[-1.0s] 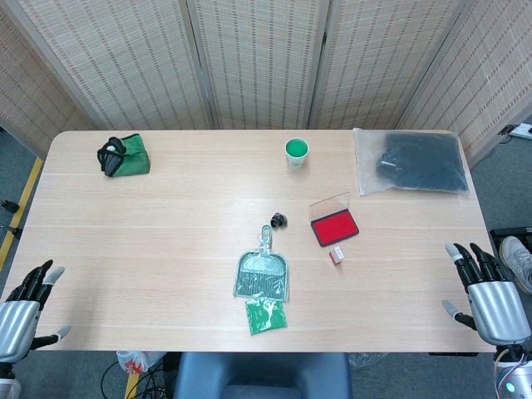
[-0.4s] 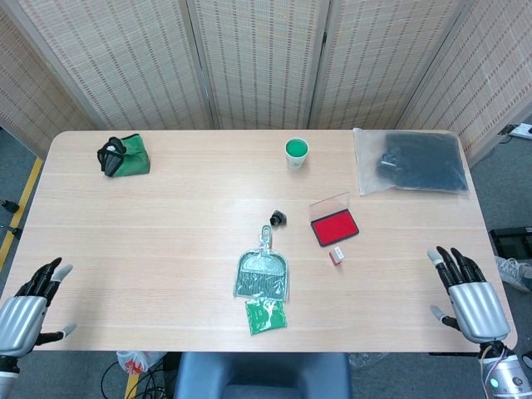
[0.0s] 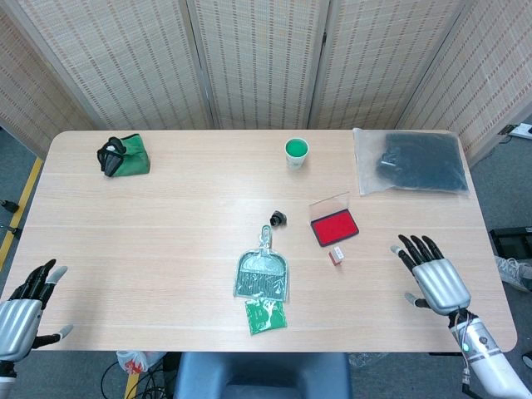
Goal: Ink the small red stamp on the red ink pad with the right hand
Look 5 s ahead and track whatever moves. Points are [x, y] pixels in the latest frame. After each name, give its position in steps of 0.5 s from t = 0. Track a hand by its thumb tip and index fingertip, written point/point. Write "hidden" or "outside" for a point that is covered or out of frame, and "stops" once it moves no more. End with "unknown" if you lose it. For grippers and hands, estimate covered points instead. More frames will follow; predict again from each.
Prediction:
small red and white stamp: [337, 256] [337, 256] [337, 256] [337, 256] [337, 256] [338, 245] [347, 227] [342, 224] [337, 223] [336, 224] [333, 228]
left hand: [72, 326]/[66, 268] [70, 327]/[63, 268] [72, 327]/[65, 268] [74, 329]/[67, 270] [74, 329]/[66, 269] [74, 329]/[66, 269] [75, 330]/[66, 270] [76, 331]/[69, 271] stops
right hand: [406, 294]/[392, 248] [370, 266]/[354, 229] [355, 265]/[341, 233] [345, 264]/[335, 240] [340, 262]/[333, 246] [342, 254]/[336, 235] [351, 236]/[345, 217] [344, 232]/[340, 213] [339, 231]/[335, 213] [338, 233]/[333, 214] [335, 237]/[330, 218]

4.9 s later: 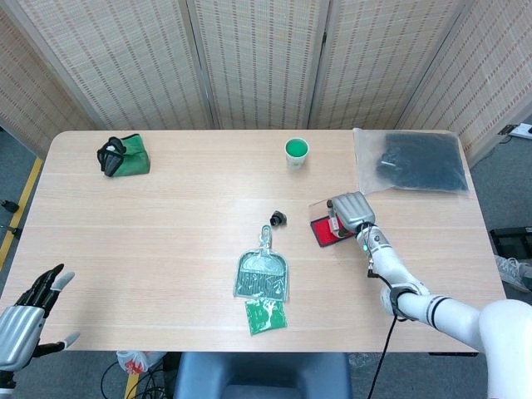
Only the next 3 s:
small red and white stamp: [333, 224] [329, 242] [325, 255] [326, 260] stops
right hand: [335, 234]/[331, 214] [332, 250]/[327, 231] [328, 262]/[323, 244] [329, 267]/[323, 250] [333, 268]/[315, 231] [345, 264]/[325, 219] [413, 261]/[409, 208]

